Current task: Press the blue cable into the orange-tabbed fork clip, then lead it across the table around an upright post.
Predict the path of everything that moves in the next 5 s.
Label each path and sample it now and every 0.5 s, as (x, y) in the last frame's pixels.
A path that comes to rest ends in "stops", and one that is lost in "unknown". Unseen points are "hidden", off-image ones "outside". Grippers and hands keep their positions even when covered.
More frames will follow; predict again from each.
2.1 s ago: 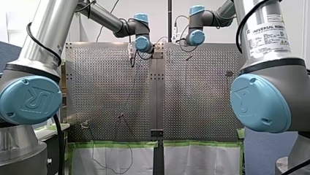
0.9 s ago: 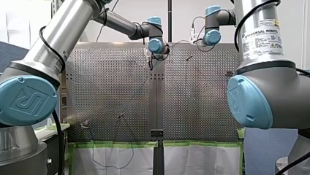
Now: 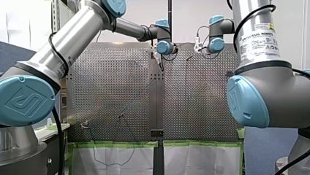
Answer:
blue cable: (137, 108) (137, 111) (137, 113) (137, 114) (137, 114) (139, 113) (142, 113) (144, 113) (146, 112) (148, 112) (149, 113)
robot's left gripper: (175, 49) (177, 57) (177, 63) (176, 64) (177, 66) (177, 69) stops
robot's right gripper: (209, 50) (210, 55) (209, 60) (208, 66) (211, 73) (218, 84) (224, 107) (228, 117) (232, 120) (234, 131) (236, 139)

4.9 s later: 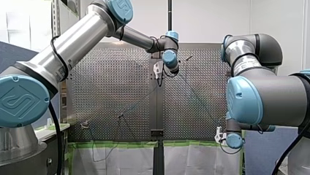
blue cable: (149, 113) (149, 114) (149, 116) (149, 119) (149, 131) (148, 142) (148, 149) stops
robot's left gripper: (175, 70) (174, 72) (175, 76) (176, 79) (180, 65) (179, 50) (181, 49) (185, 51) (185, 52) (182, 53) (181, 52)

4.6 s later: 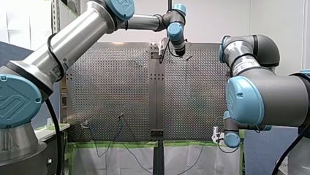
blue cable: (148, 150) (148, 150) (148, 150) (148, 150) (148, 150) (148, 150) (148, 149) (147, 145) (145, 138) (143, 131) (144, 125)
robot's left gripper: (182, 53) (181, 52) (181, 49) (178, 49) (178, 50) (178, 50) (178, 50) (176, 44) (173, 45) (170, 54) (169, 55)
robot's right gripper: (231, 139) (231, 139) (231, 139) (230, 139) (230, 139) (230, 139) (231, 140) (229, 129) (217, 111) (213, 95) (216, 85)

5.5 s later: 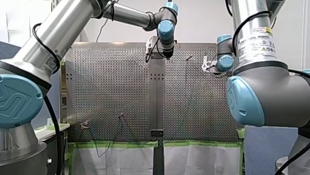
blue cable: (145, 119) (145, 115) (145, 114) (145, 114) (144, 113) (144, 113) (143, 113) stops
robot's left gripper: (169, 55) (169, 55) (169, 56) (171, 59) (171, 61) (179, 52) (182, 58) (183, 62) (182, 62) (182, 62) (180, 52)
robot's right gripper: (217, 70) (218, 55) (217, 62) (211, 60) (208, 58) (203, 55) (201, 53) (200, 53) stops

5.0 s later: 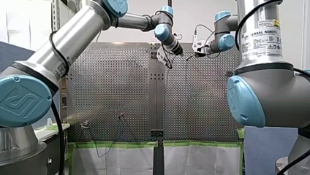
blue cable: (141, 111) (141, 111) (139, 111) (140, 108) (140, 106) (141, 103) (141, 102) (142, 103) (143, 104) (143, 106) (143, 106)
robot's left gripper: (180, 52) (179, 52) (172, 54) (166, 43) (163, 40) (169, 45) (169, 44) (173, 51) (177, 61) (178, 68) (177, 69)
robot's right gripper: (199, 52) (198, 52) (198, 52) (200, 52) (202, 48) (209, 47) (214, 49) (216, 49) (216, 54) (214, 61) (213, 73)

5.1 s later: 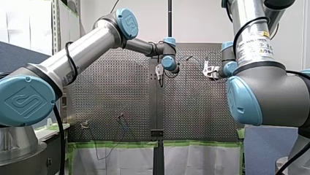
blue cable: (143, 106) (144, 107) (146, 105) (148, 104) (150, 102) (151, 102) stops
robot's left gripper: (177, 69) (174, 70) (173, 70) (173, 70) (172, 70) (172, 70) (171, 70) (171, 72) (169, 77) (165, 78) (164, 79)
robot's right gripper: (213, 76) (214, 88) (217, 100) (220, 112) (222, 125) (225, 136) (226, 142) stops

